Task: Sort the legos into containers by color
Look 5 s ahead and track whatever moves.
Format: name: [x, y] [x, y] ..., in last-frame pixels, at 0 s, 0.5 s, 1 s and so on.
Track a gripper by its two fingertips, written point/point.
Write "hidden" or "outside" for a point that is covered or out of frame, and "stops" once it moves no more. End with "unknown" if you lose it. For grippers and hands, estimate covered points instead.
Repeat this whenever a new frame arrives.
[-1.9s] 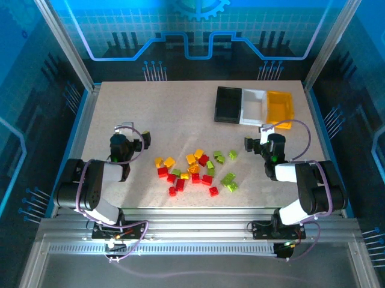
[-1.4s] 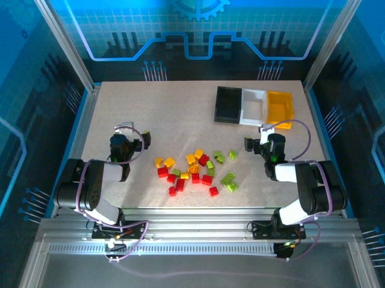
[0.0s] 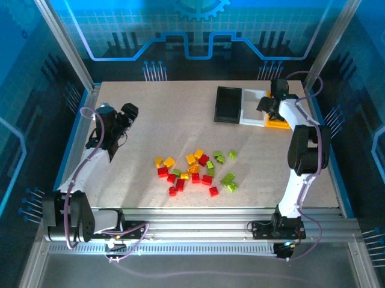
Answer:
black container: [228, 105] [227, 101] [194, 112] [176, 121] [174, 124] stops
white container: [253, 107] [251, 106] [220, 113] [203, 121] [201, 124] stops
yellow container: [280, 110] [277, 112] [245, 114] [229, 119] [227, 123] stops
green lego brick: [233, 155] [233, 155] [233, 155] [233, 155] [233, 155] [233, 155] [233, 155] [233, 154] hidden [225, 126] hidden
robot's left gripper: [125, 122]/[133, 109] [136, 131]/[145, 118] [139, 136]/[150, 121] [138, 137]/[150, 123] [138, 138]/[150, 124] [145, 140]/[157, 126] [147, 140]/[159, 127] [147, 141]/[160, 128] [147, 142]/[160, 129] [144, 149]/[157, 136] [150, 157]/[162, 149]
robot's right gripper: [263, 108]/[278, 115] [261, 113]/[267, 115] [234, 116]/[238, 117] [214, 125]/[218, 125] [210, 128]/[218, 128] [215, 127]/[228, 127] [227, 149]/[238, 149] [231, 153]/[235, 153] [228, 129]/[233, 129] [221, 119]/[230, 119] [218, 120]/[231, 121]

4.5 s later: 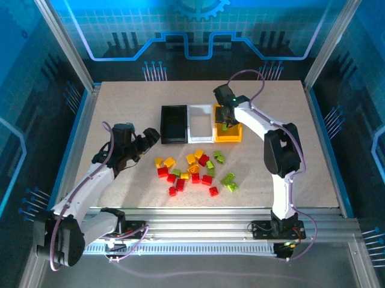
red lego brick: [163, 172] [163, 172] [163, 172] hidden hidden hidden hidden [177, 121] stops
robot's left gripper: [144, 148]/[157, 136] [150, 157]/[162, 148] [156, 173]/[170, 169] [154, 174]/[167, 171] [155, 170]/[164, 168] [164, 126]/[172, 123] [168, 119]/[176, 116] [166, 118]/[181, 113] [160, 135]/[179, 128] [128, 149]/[147, 138] [128, 151]/[146, 140]
robot's right gripper: [221, 119]/[230, 119] [218, 120]/[231, 121] [221, 144]/[235, 144] [222, 142]/[235, 142] [223, 142]/[236, 142] [224, 142]/[237, 142] [227, 144]/[241, 144] [227, 143]/[241, 144] [198, 160]/[211, 156] [161, 166]/[173, 158] [161, 164]/[172, 156]

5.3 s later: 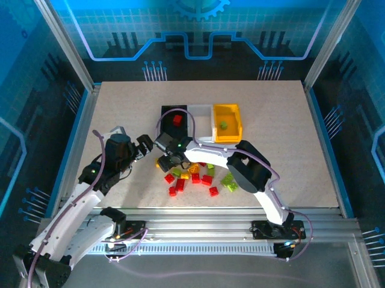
green lego brick: hidden hidden hidden [217, 154] [217, 154] hidden hidden hidden [218, 146] stops
robot's left gripper: [128, 151]/[147, 140] [128, 152]/[147, 141] [131, 154]/[150, 143] [135, 155]/[152, 145] [138, 156]/[156, 146] [141, 155]/[158, 145] stops
robot's right gripper: [165, 165]/[176, 157] [166, 164]/[174, 158] [176, 151]/[183, 147] [197, 124]/[205, 123] [196, 120]/[209, 118] [213, 153]/[228, 150] [215, 156]/[228, 156] [215, 154]/[227, 156] [221, 158]/[232, 160] [224, 161]/[230, 162] [222, 124]/[229, 124]

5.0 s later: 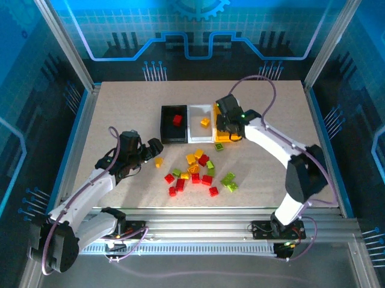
yellow lego brick: [159, 162] [159, 162] hidden hidden hidden hidden hidden hidden [202, 127] stops
robot's left gripper: [142, 157]/[159, 146] [141, 158]/[157, 147] [148, 163]/[163, 156] [150, 166]/[161, 163] [157, 160]/[163, 159] [192, 125]/[197, 124] [198, 123]/[209, 121] [191, 128]/[210, 124] [179, 148]/[198, 144] [177, 148]/[196, 144] [172, 148]/[191, 144]
robot's right gripper: [222, 123]/[229, 124] [222, 117]/[232, 118] [220, 122]/[233, 123] [221, 130]/[233, 131] [224, 135]/[237, 136] [229, 144]/[242, 146] [230, 150]/[243, 152] [229, 171]/[243, 172] [226, 186]/[240, 185] [229, 186]/[239, 185] [231, 188]/[238, 187]

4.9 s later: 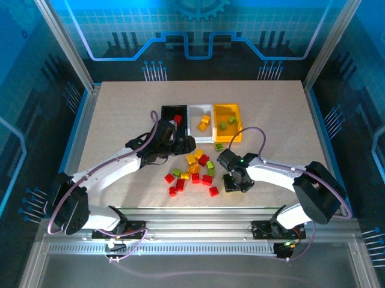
robot's left gripper: [173, 149]/[192, 144] [166, 151]/[185, 146] [159, 156]/[177, 150] [161, 161]/[176, 156] [164, 171]/[178, 170] [164, 189]/[177, 191] [165, 192]/[172, 194] [166, 180]/[171, 181] [171, 124]/[176, 123] [168, 120]/[178, 117] [168, 128]/[188, 122]
robot's right gripper: [230, 188]/[238, 187] [229, 152]/[236, 152] [226, 121]/[233, 122] [220, 121]/[233, 123] [222, 135]/[235, 137] [222, 135]/[235, 137] [223, 133]/[236, 135] [223, 133]/[236, 135] [224, 136]/[237, 139] [219, 149]/[233, 150] [199, 174]/[213, 169]

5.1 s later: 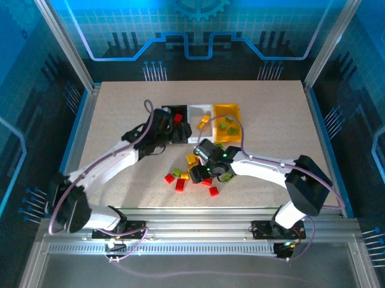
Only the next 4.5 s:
red lego brick: hidden [196, 178] hidden hidden hidden [173, 125] [173, 125] [173, 125] hidden hidden
robot's left gripper: [167, 135]/[187, 129] [149, 154]/[168, 147] [147, 155]/[166, 148] [145, 166]/[164, 159] [151, 171]/[168, 166] [159, 181]/[174, 180] [160, 180]/[168, 180] [156, 174]/[170, 173] [159, 173]/[171, 173] [161, 168]/[169, 168]
robot's right gripper: [195, 177]/[209, 171] [192, 179]/[203, 173] [195, 176]/[200, 173] [179, 128]/[184, 127] [167, 124]/[179, 121] [182, 128]/[195, 126] [188, 131]/[201, 129] [191, 133]/[204, 131] [193, 134]/[206, 132] [197, 133]/[210, 132]

